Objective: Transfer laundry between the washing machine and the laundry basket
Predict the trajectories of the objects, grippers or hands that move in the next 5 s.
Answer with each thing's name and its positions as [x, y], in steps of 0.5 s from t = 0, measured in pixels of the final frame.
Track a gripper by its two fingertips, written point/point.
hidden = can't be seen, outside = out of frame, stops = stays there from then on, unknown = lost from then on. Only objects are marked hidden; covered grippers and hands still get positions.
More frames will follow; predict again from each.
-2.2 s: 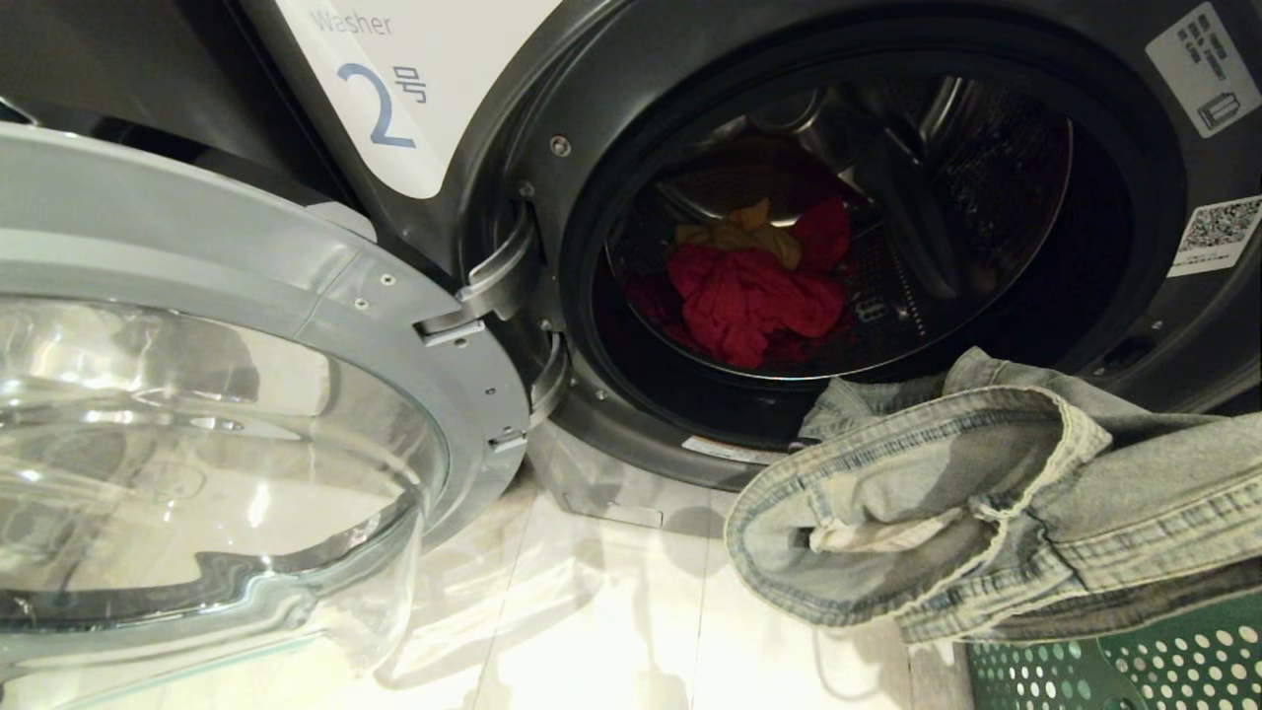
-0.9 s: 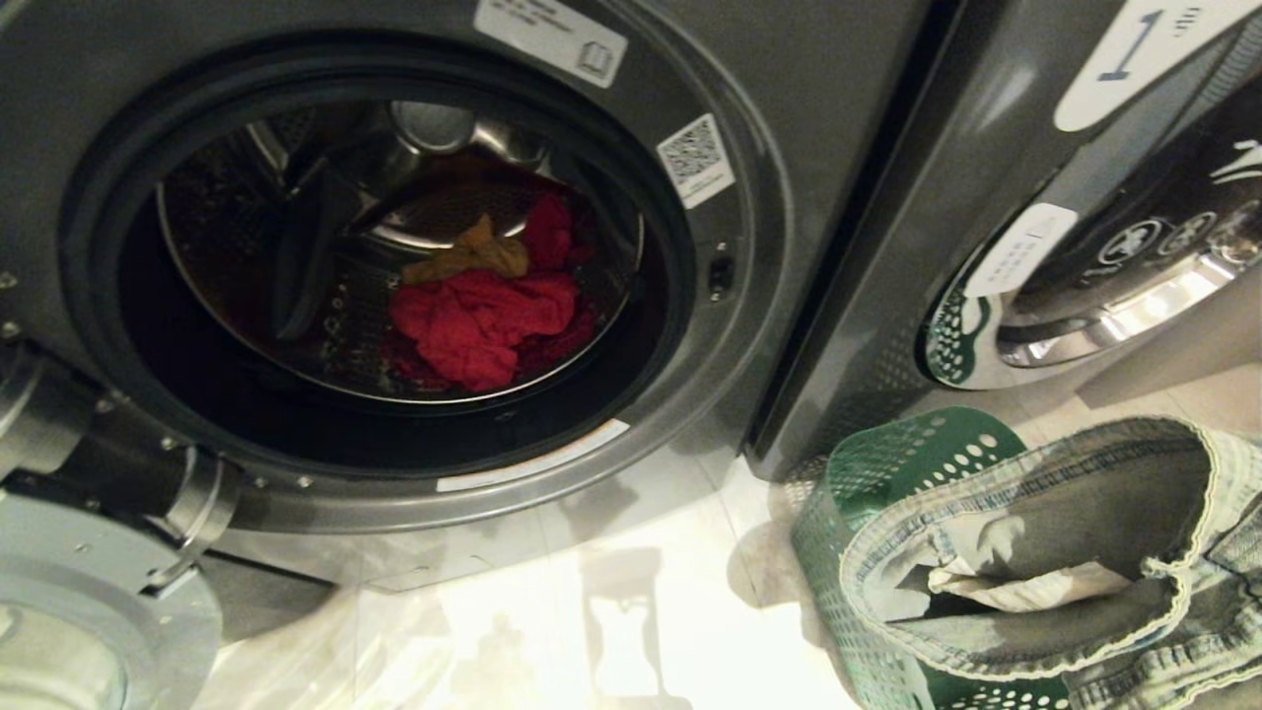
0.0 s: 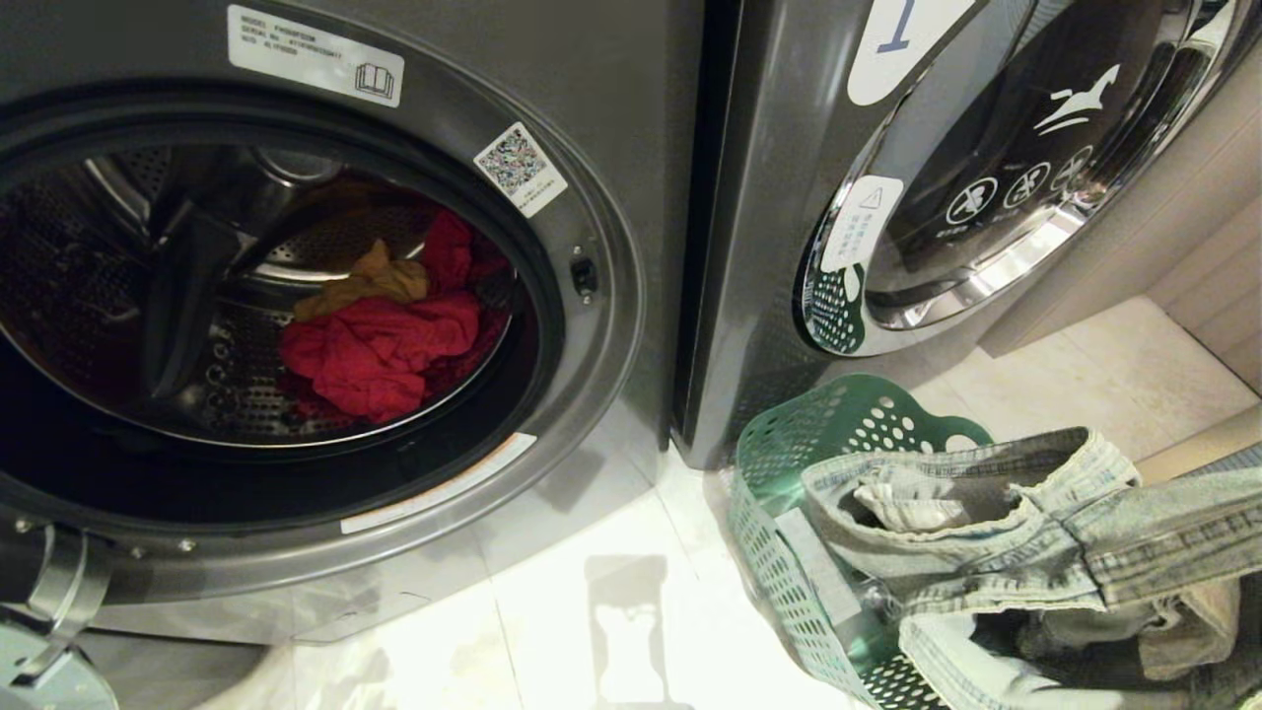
light denim shorts: [1045, 572] [1036, 581] [935, 503] [842, 549] [836, 552] [836, 552] [879, 569] hidden hidden hidden hidden
red shirt: [383, 341] [383, 341] [383, 341] [383, 341] [383, 341] [383, 341] [438, 325] [581, 316] [763, 316] [924, 325] [962, 335]
robot gripper: outside [1183, 477]/[1195, 463] [1094, 414]/[1140, 400] [1026, 427]/[1125, 404] [1052, 437]/[1084, 424] [1058, 443]/[1070, 434] [1059, 451]/[1071, 443] [1061, 461]/[1073, 453] [1062, 471]/[1073, 462] [1058, 476]/[1068, 466] [1009, 441]/[1019, 430]

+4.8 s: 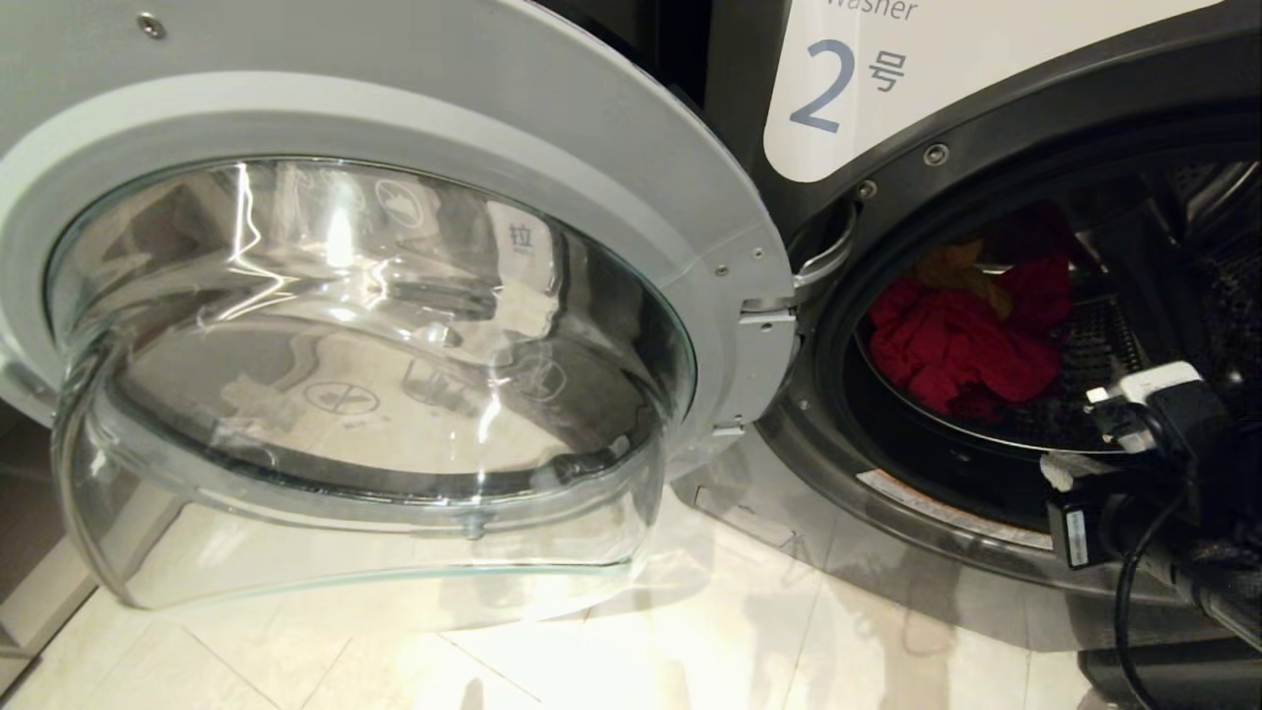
robot gripper: [1041, 463]/[1051, 454] [960, 408]/[972, 395] [942, 363]/[966, 349] [928, 319]/[966, 305] [923, 331]/[980, 315] [925, 351]/[986, 337] [923, 356]/[974, 347] [933, 339]/[968, 330] [943, 322]/[961, 314] [971, 286]/[982, 278] [997, 267]/[1008, 259]

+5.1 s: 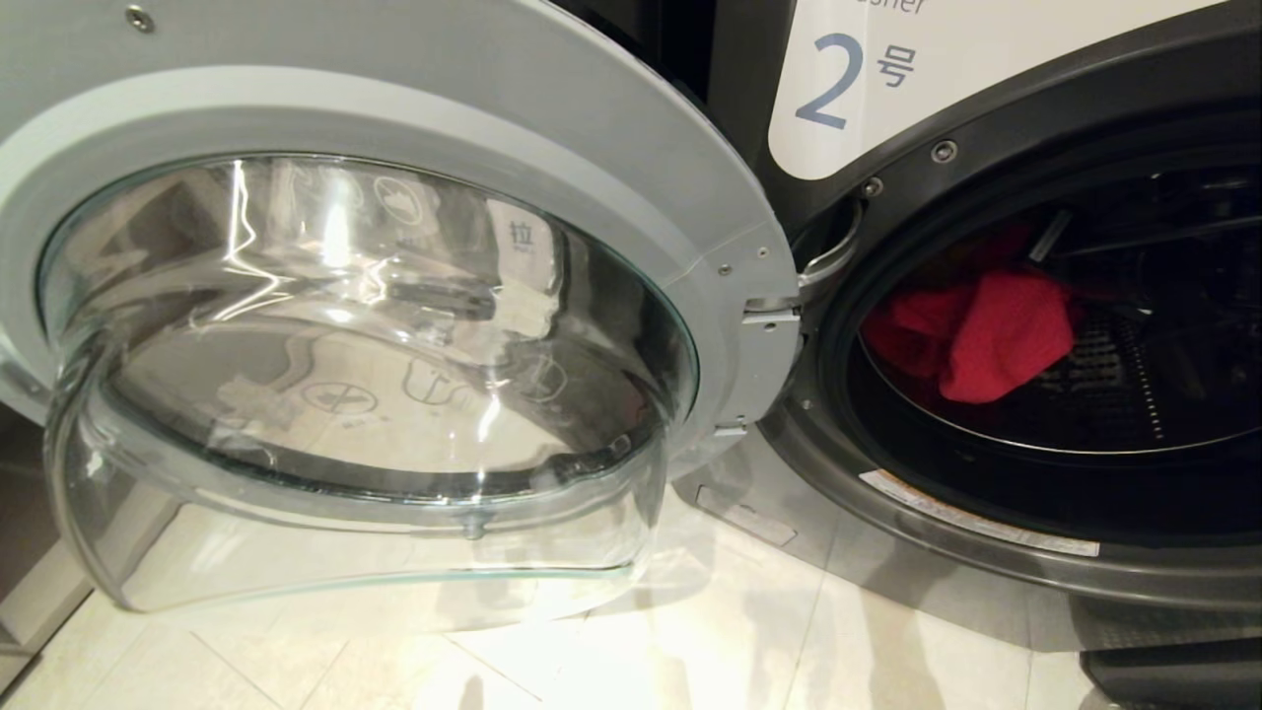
red shirt: [980, 331] [1011, 405] [996, 440] [1038, 473] [1104, 522] [1104, 515] [1094, 492] [1091, 478] [1071, 464] [1047, 510] [1057, 540]
robot gripper: [1002, 266]/[1014, 258] [1055, 377]/[1063, 366] [1021, 450]/[1029, 440] [1086, 487]/[1092, 477] outside outside outside outside outside outside outside

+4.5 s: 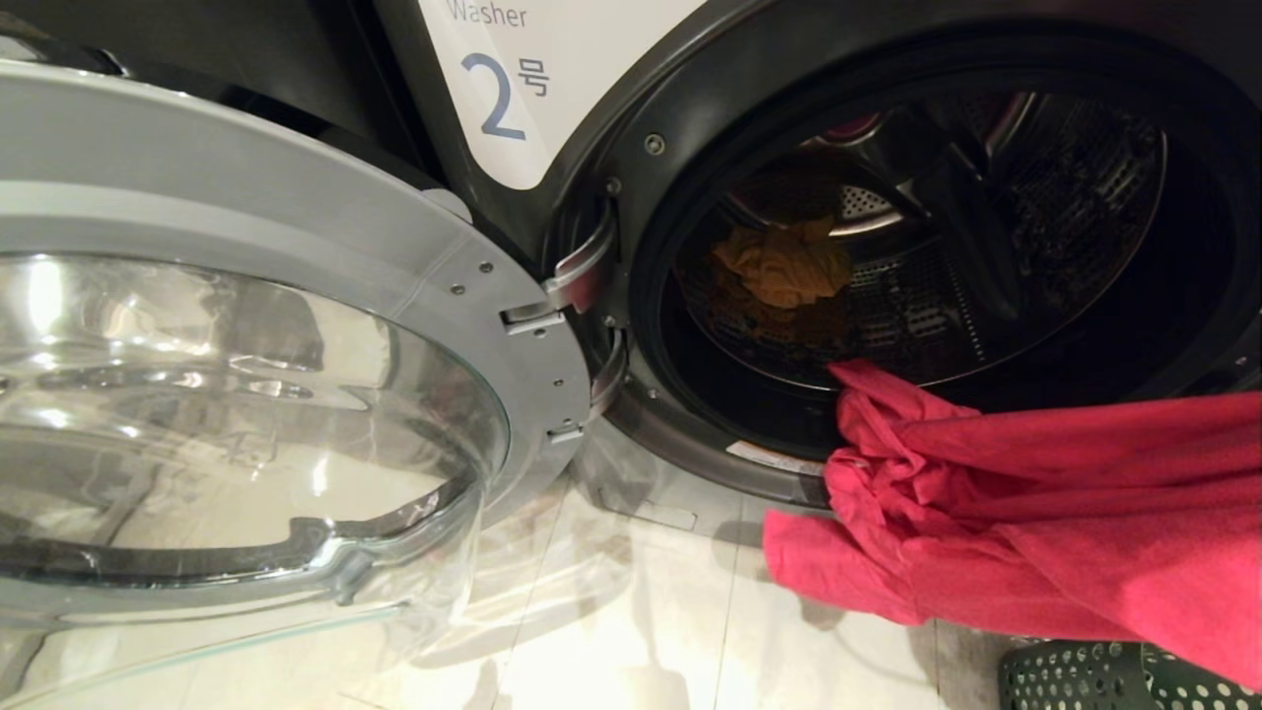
light denim shorts: hidden hidden hidden hidden hidden [905, 584] [905, 584] [905, 584] [905, 584] [905, 584] [930, 598]
red shirt: [1045, 513] [1057, 542] [1070, 570] [1079, 524] [1087, 428] [1094, 332] [1087, 418] [1006, 532] [925, 575] [907, 576] [935, 593]

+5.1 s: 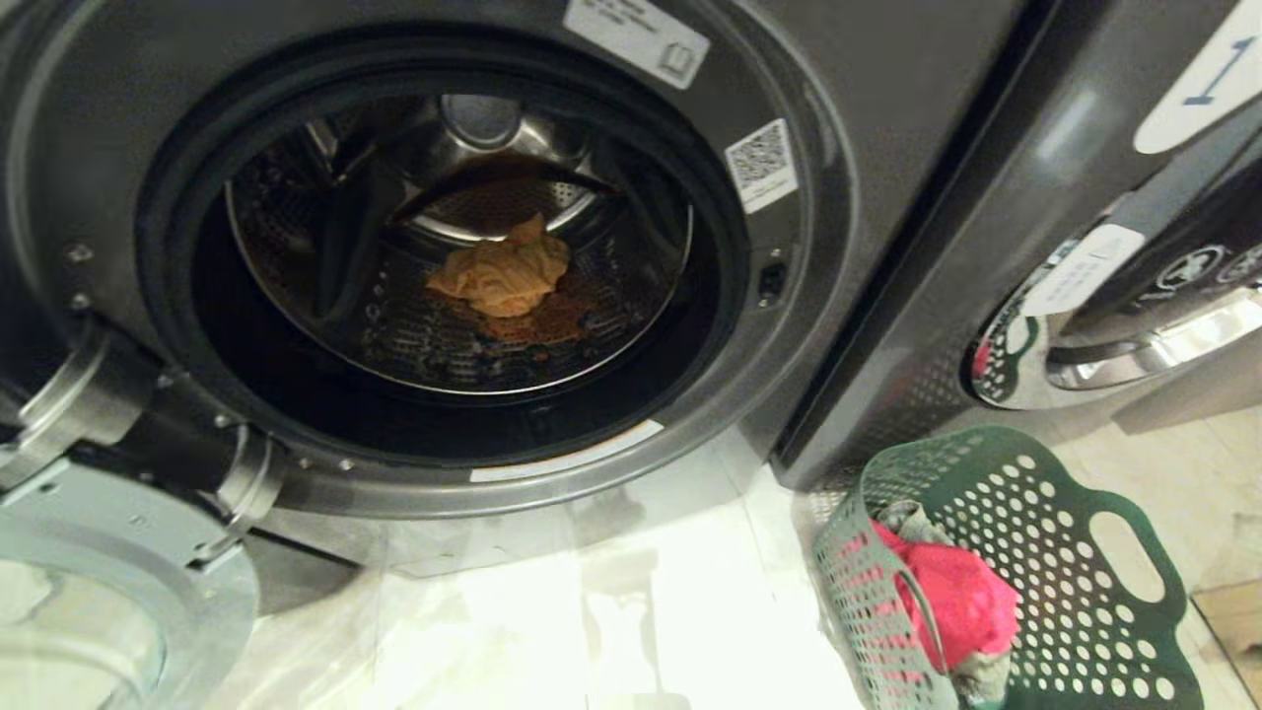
light denim shorts: [941, 603] [1066, 675] hidden hidden hidden hidden hidden hidden hidden hidden hidden
red shirt: [946, 600] [1091, 686] hidden hidden hidden hidden hidden hidden hidden hidden hidden
robot gripper: outside outside [1217, 562]/[1225, 550] [1208, 583]/[1216, 572] [1181, 605]/[1189, 594] [1120, 591]/[1130, 579] [1113, 577]/[1123, 565] [1109, 559]/[1119, 547] [1091, 475]/[1101, 464] [1066, 390]/[1078, 378] [1038, 354]/[1059, 340]

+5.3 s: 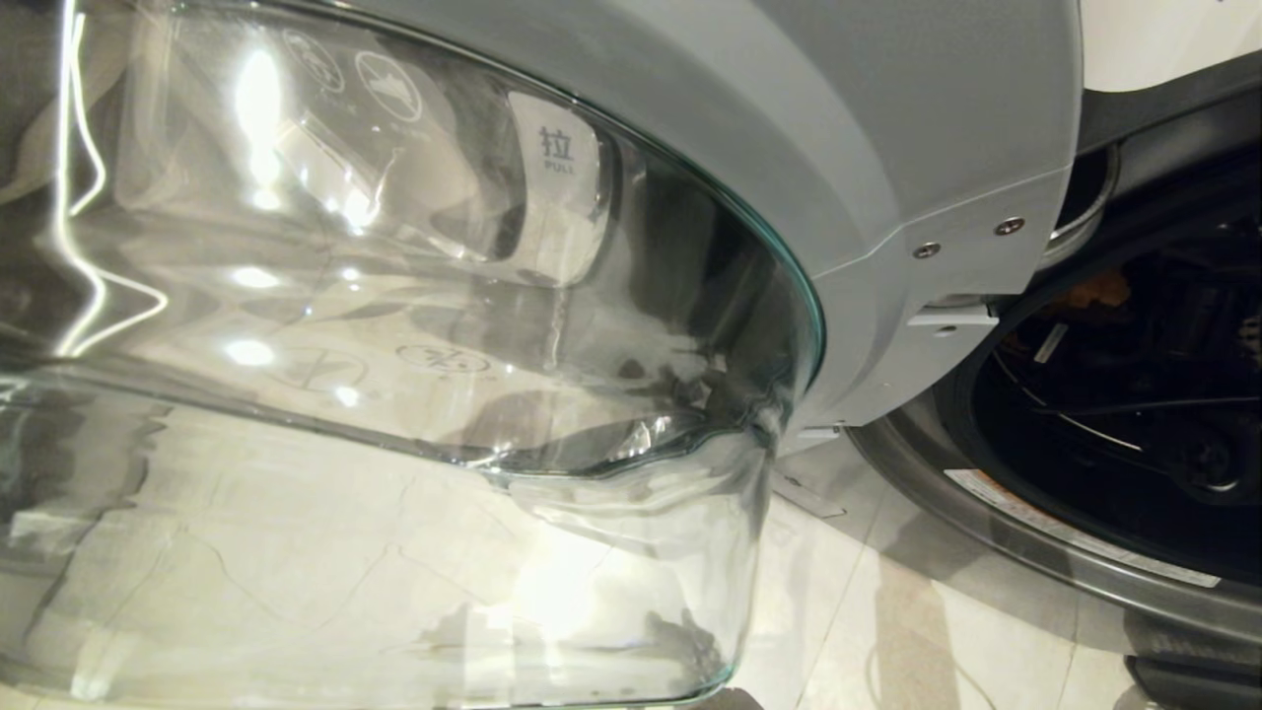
robot gripper: [1012, 339]/[1043, 321] [1013, 329]/[1053, 313] [1014, 327]/[1055, 312] [1017, 331]/[1058, 315] [1018, 331]/[1059, 316] [1018, 331]/[1059, 316] [1023, 329]/[1062, 313] [1033, 320]/[1067, 305] [1039, 312]/[1069, 297] stops

